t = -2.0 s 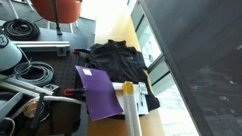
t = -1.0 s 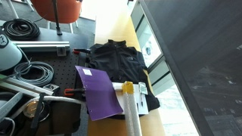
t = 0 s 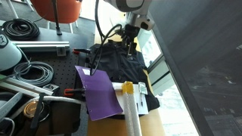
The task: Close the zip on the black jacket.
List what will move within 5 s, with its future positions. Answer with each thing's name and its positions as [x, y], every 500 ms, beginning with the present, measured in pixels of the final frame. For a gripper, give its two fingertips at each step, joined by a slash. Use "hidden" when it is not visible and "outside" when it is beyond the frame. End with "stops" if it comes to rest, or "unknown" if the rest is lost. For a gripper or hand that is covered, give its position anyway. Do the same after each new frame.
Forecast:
black jacket zipper pull: [120, 78] [120, 78] [120, 78] [120, 78] [120, 78] [120, 78] [120, 78] [120, 75] [119, 70] [119, 65] [118, 59]
gripper: [128, 57]/[123, 48] [125, 68]/[121, 59] [125, 74]/[121, 65] [125, 78]/[121, 68] [123, 79]/[118, 70] [121, 78]/[118, 72] [120, 75]/[120, 74] [121, 75]/[120, 74] [121, 71]/[120, 70] [120, 62]/[120, 61] [120, 57]/[119, 56]

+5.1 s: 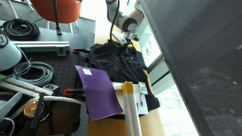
black jacket zipper pull: [118, 58] [117, 52] [117, 46] [116, 42] [116, 41] [116, 42] [116, 43] stops
gripper: [119, 56]/[119, 56] [119, 51]/[119, 50] [119, 44]/[118, 43] [117, 41]/[117, 40] [116, 40]/[116, 39] [119, 42]/[119, 42] [121, 46]/[120, 46] [126, 57]/[120, 53] [133, 63]/[124, 57] [140, 68]/[131, 59] [149, 54]/[141, 42]

